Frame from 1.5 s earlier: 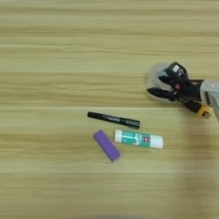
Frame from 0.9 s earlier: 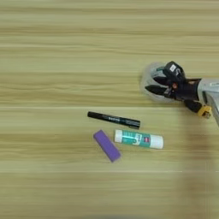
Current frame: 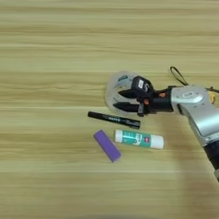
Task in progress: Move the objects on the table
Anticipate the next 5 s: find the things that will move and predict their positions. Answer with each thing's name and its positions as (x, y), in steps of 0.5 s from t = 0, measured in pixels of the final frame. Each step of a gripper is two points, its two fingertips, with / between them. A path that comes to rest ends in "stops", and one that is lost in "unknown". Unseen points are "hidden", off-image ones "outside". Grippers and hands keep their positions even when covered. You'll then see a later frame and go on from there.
yellow and black tape measure: (199, 101) (199, 101) (199, 101) (199, 101) (199, 101) (199, 101) (199, 101) (199, 101) (199, 101) (196, 101) (184, 101)
black robot gripper: (113, 105)/(118, 92) (114, 93)/(124, 76) (116, 82)/(129, 60) (122, 70)/(140, 46) (149, 59)/(170, 40) (176, 48)/(201, 33) (189, 61)/(213, 46) (206, 71)/(217, 57) (215, 86)/(217, 68) (206, 95)/(217, 80) (192, 95)/(208, 77)

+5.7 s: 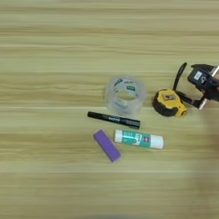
black robot gripper: (174, 90)/(191, 66) (170, 92)/(187, 68) (178, 79)/(199, 55) (168, 46)/(195, 23) (160, 33)/(192, 12) (151, 20)/(188, 1) (167, 26)/(206, 17) (180, 38)/(217, 35) (183, 53)/(217, 50) (168, 75)/(202, 65) (137, 118)/(158, 95)

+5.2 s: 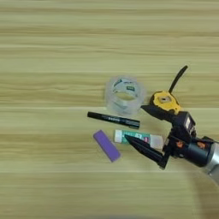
green and white glue stick: (139, 139) (139, 139) (139, 139) (139, 140) (138, 140) (137, 139) (147, 121) (163, 93) (175, 78) (171, 68) (121, 96)
black robot gripper: (125, 135)/(141, 106) (126, 143)/(142, 114) (129, 144)/(146, 114) (129, 155)/(142, 125) (132, 149)/(142, 129) (134, 146)/(142, 132) (143, 129)/(152, 118) (157, 100)/(169, 93) (169, 84)/(182, 79) (164, 75)/(177, 69) (117, 104)/(127, 93)

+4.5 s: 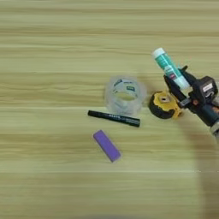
green and white glue stick: (171, 68) (121, 96) (106, 170) (115, 184) (117, 182) (117, 178) (117, 165) stops
black robot gripper: (164, 75)/(177, 69) (117, 104)/(127, 93) (107, 182)/(109, 162) (116, 195)/(117, 176) (118, 193)/(119, 172) (120, 190)/(122, 159) (121, 173)/(126, 133) (120, 156)/(128, 119) (119, 124)/(135, 98) (116, 133)/(133, 106) (118, 137)/(135, 111)

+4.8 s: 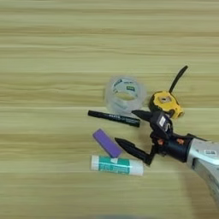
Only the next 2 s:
black marker: (114, 118) (114, 118) (113, 118) (111, 118) (109, 118)
black robot gripper: (115, 138)/(132, 112) (123, 135)/(141, 111) (125, 133)/(139, 114) (125, 132)/(134, 119) (125, 131)/(130, 124)

